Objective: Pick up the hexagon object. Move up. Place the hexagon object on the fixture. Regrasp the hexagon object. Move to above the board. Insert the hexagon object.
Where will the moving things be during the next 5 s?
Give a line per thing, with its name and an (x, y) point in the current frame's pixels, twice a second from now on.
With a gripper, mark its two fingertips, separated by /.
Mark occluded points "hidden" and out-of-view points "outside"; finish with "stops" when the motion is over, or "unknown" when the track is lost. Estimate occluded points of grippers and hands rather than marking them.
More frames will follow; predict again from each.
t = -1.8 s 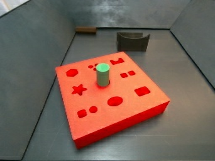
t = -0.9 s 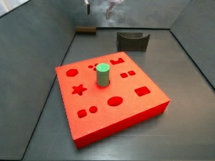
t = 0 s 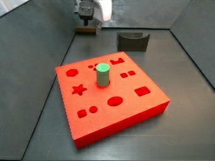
brown hexagonal peg: (86, 30) (86, 30) (86, 30) (86, 30) (86, 30) (85, 32) (85, 32) (85, 32) (84, 27) (84, 19) (83, 10)
gripper: (98, 33)/(87, 27) (99, 31)/(92, 24) (95, 31)/(91, 23) (91, 33)/(89, 25) (93, 38)/(94, 29) (91, 37)/(92, 32) (91, 36)/(92, 32) (91, 36)/(92, 32) (91, 30)/(92, 26) (91, 23)/(92, 20) (91, 14)/(91, 11)

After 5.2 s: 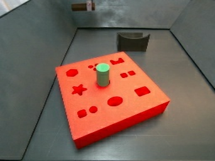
brown hexagonal peg: (83, 7) hidden hidden (94, 0) (105, 1) (120, 1) (129, 0) (133, 0) (134, 10) (133, 24) (133, 28)
gripper: (90, 10)/(91, 8) outside outside outside outside (128, 0)/(118, 1) (134, 1)/(124, 2) (138, 2)/(129, 2) (137, 16)/(128, 16) (136, 32)/(127, 31) (136, 41)/(128, 40)

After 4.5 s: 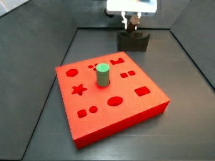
brown hexagonal peg: (133, 24) (133, 28) (133, 31) (133, 35) stops
gripper: (136, 32)/(127, 31) (136, 41)/(128, 40) (143, 34)/(124, 33) (146, 20)/(126, 20) (151, 8)/(128, 6) (154, 2)/outside (153, 2)/outside (152, 0)/outside outside outside (148, 2)/(125, 0)

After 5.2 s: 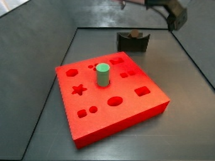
brown hexagonal peg: (133, 35) hidden hidden hidden hidden (140, 8) (140, 0) hidden hidden hidden hidden
gripper: (146, 9)/(124, 9) (143, 24)/(123, 25) (142, 35)/(123, 36) (142, 35)/(123, 36) (141, 26)/(132, 27) (147, 6)/(137, 6) outside outside outside outside outside

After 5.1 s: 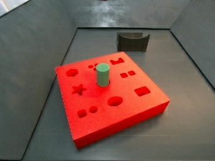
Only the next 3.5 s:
brown hexagonal peg: hidden (80, 18) (78, 37) (71, 51) (71, 55) (69, 58) (67, 59) (68, 58)
gripper: outside (93, 5)/(76, 2) (86, 34)/(71, 32) (79, 48)/(65, 47) (77, 54)/(63, 53) (79, 52)/(65, 52) (75, 55)/(60, 55) (76, 53)/(62, 52)

